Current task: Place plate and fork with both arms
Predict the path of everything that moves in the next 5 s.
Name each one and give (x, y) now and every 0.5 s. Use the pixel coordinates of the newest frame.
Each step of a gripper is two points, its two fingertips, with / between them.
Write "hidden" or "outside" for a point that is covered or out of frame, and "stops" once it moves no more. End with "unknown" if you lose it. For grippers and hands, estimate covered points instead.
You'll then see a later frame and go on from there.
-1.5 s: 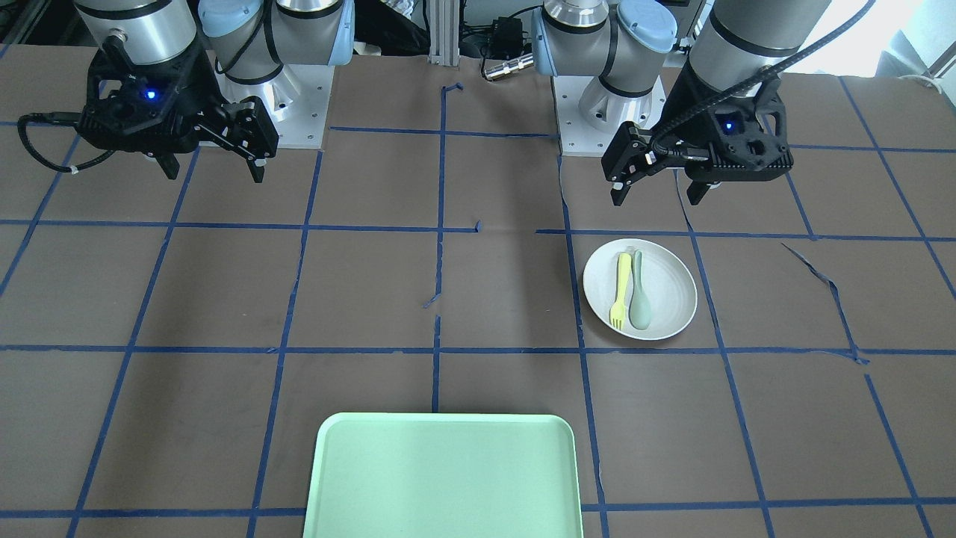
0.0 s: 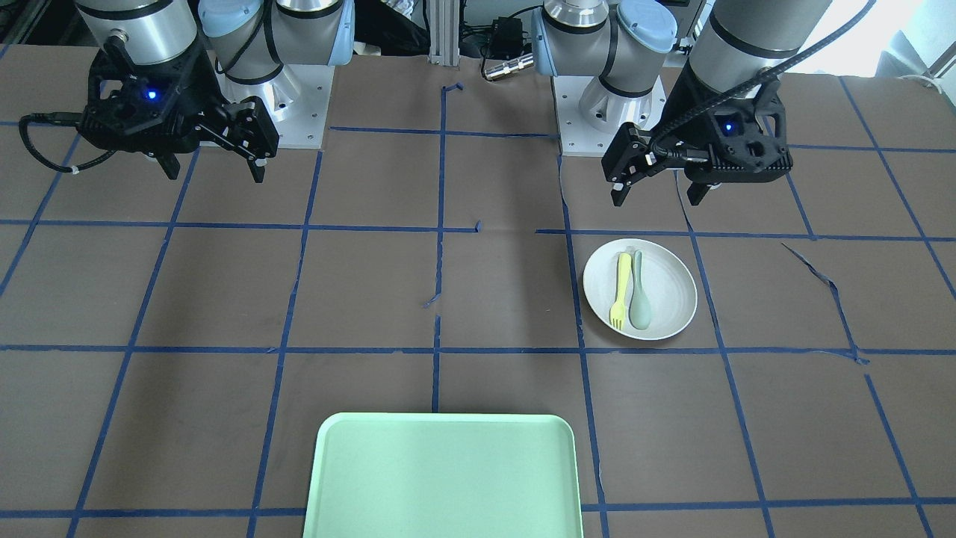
white round plate: (639, 288) (639, 288) (639, 289) (640, 296) (639, 314) (636, 345) (577, 410) (502, 473) (451, 511) (444, 514) (444, 514)
yellow plastic fork: (620, 290) (620, 290) (620, 291) (621, 298) (620, 318) (616, 351) (554, 415) (482, 478) (434, 517) (426, 520) (426, 520)
pale green spoon: (639, 291) (639, 291) (639, 292) (638, 297) (637, 316) (634, 349) (573, 412) (499, 476) (449, 515) (441, 519) (441, 519)
robot's left gripper: (698, 216)/(631, 219) (735, 273)/(680, 276) (719, 292)/(675, 295) (700, 293)/(675, 295) (692, 298)/(688, 298) (696, 326)/(694, 326) (638, 401)/(636, 401) (555, 484)/(553, 484) (518, 516)/(516, 516) (511, 515)/(507, 515) (525, 512)/(494, 514)

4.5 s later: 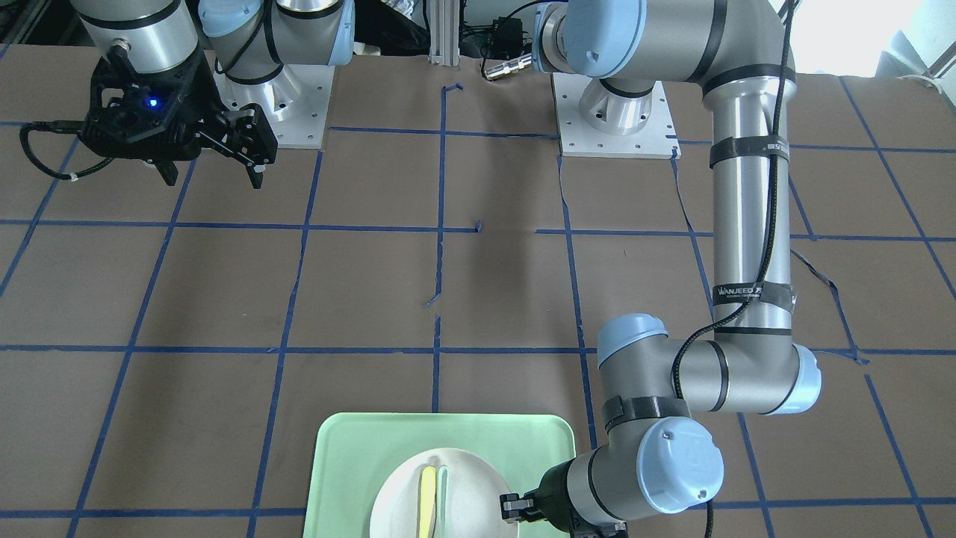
robot's left gripper: (511, 515)/(507, 515) (525, 513)/(494, 514) (590, 459)/(530, 463) (645, 343)/(576, 348) (680, 230)/(604, 236) (665, 215)/(590, 218) (637, 227)/(565, 227) stops
robot's right gripper: (256, 184)/(177, 181) (249, 192)/(169, 188) (249, 195)/(168, 190) (258, 191)/(178, 188) (260, 194)/(180, 191) (262, 220)/(183, 217) (305, 280)/(224, 283) (382, 412)/(307, 419) (416, 475)/(354, 482) (442, 503)/(388, 508) (445, 507)/(408, 511)

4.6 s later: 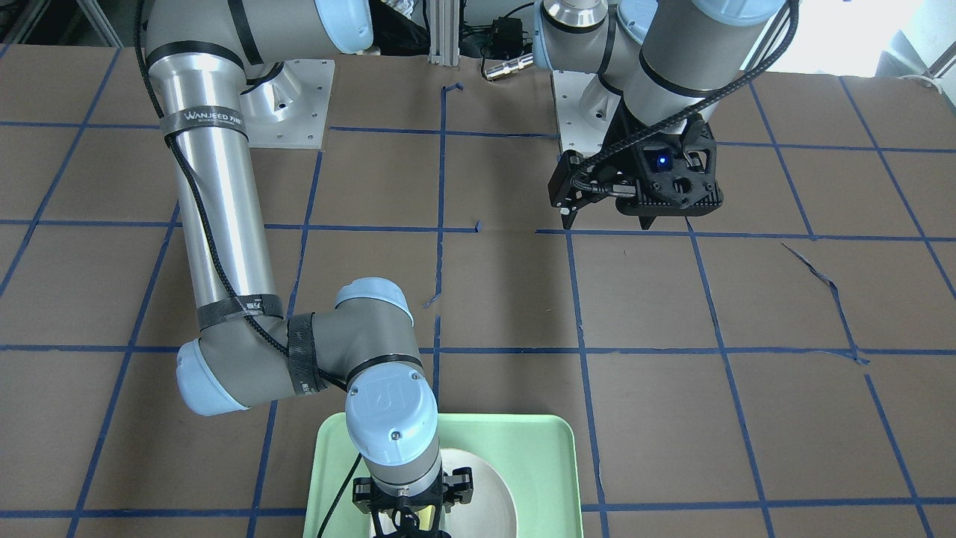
robot's right gripper: (446, 504)/(393, 509) (445, 508)/(408, 513) (441, 512)/(409, 516) (440, 512)/(409, 516) (441, 512)/(405, 517) (436, 512)/(403, 517) (429, 513)/(396, 519) (423, 513)/(390, 519) (424, 511)/(392, 516) (412, 510)/(402, 511) (403, 511)/(396, 512)

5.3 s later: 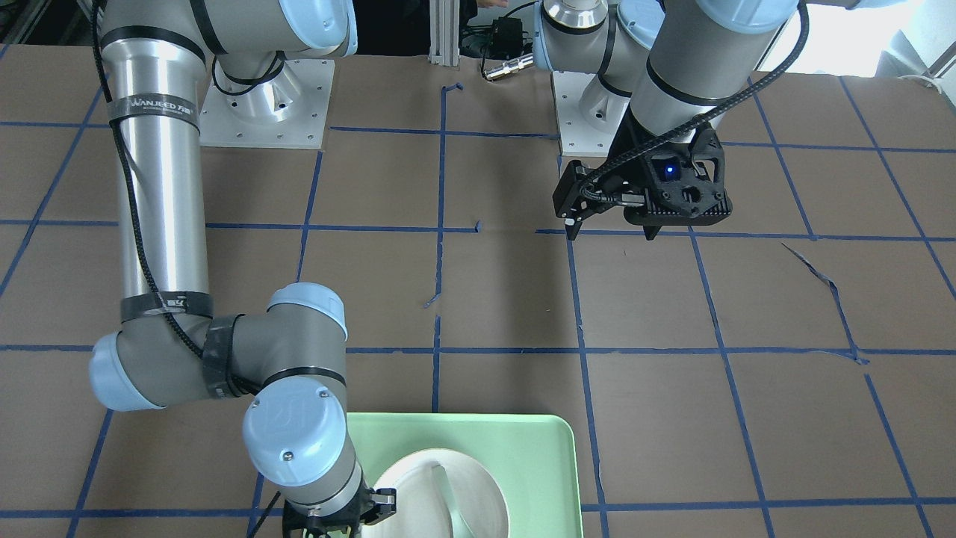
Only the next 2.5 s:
robot's right gripper: (362, 523)/(355, 524) (337, 512)/(331, 512) (352, 492)/(315, 495) (344, 408)/(273, 413) (318, 262)/(241, 263) (304, 217)/(225, 216)

